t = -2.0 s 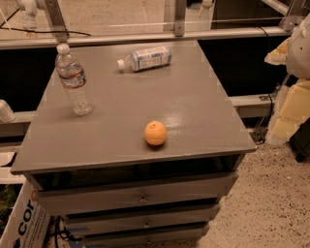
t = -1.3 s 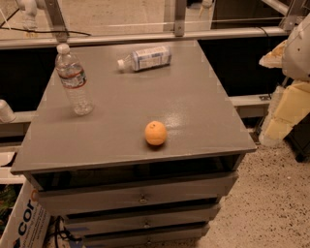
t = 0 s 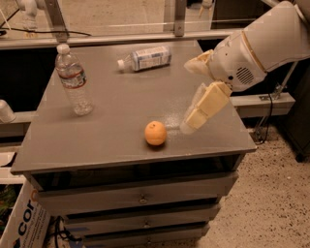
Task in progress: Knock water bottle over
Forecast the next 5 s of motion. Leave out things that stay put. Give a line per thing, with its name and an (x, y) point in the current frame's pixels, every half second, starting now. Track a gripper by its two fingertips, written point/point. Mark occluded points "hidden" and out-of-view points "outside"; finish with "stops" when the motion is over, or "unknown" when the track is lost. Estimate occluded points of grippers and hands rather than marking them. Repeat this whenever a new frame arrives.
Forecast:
clear water bottle with red-edged label: (74, 81) (74, 81) (74, 81) (74, 81) (74, 81) (74, 81) (74, 81) (74, 81) (74, 81) (66, 84) (67, 84)
robot gripper: (184, 130)/(186, 66) (181, 129)/(184, 66) (170, 116)/(177, 55) (154, 101)/(166, 43) (137, 97)/(147, 42) (118, 97)/(127, 44) (99, 94)/(106, 41) (85, 101)/(90, 47) (72, 111)/(77, 57) (59, 108)/(65, 72) (61, 101)/(66, 77)

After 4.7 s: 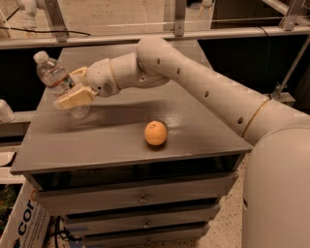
clear water bottle with red-edged label: (62, 86) (69, 83) (82, 73) (98, 59) (106, 58) (110, 63) (114, 69) (117, 76) (121, 81) (121, 85) (121, 90)
robot gripper: (56, 105)/(62, 77) (63, 98)/(69, 77) (77, 88)/(82, 69) (96, 75)/(99, 56) (107, 74)/(108, 54) (114, 79)/(113, 59) (121, 84)/(118, 63) (125, 89)/(121, 69) (129, 93)/(124, 73) (129, 97)/(124, 77) (130, 102)/(124, 80)

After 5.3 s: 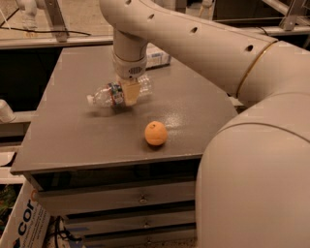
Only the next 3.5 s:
clear water bottle with red-edged label: (122, 93) (130, 105) stops
robot gripper: (130, 105)/(124, 83) (140, 115)/(116, 70) (140, 114)/(116, 68) (147, 115)/(127, 64) (154, 115)/(138, 60) (161, 116)/(151, 65) (168, 114)/(166, 68) (172, 109)/(176, 69)

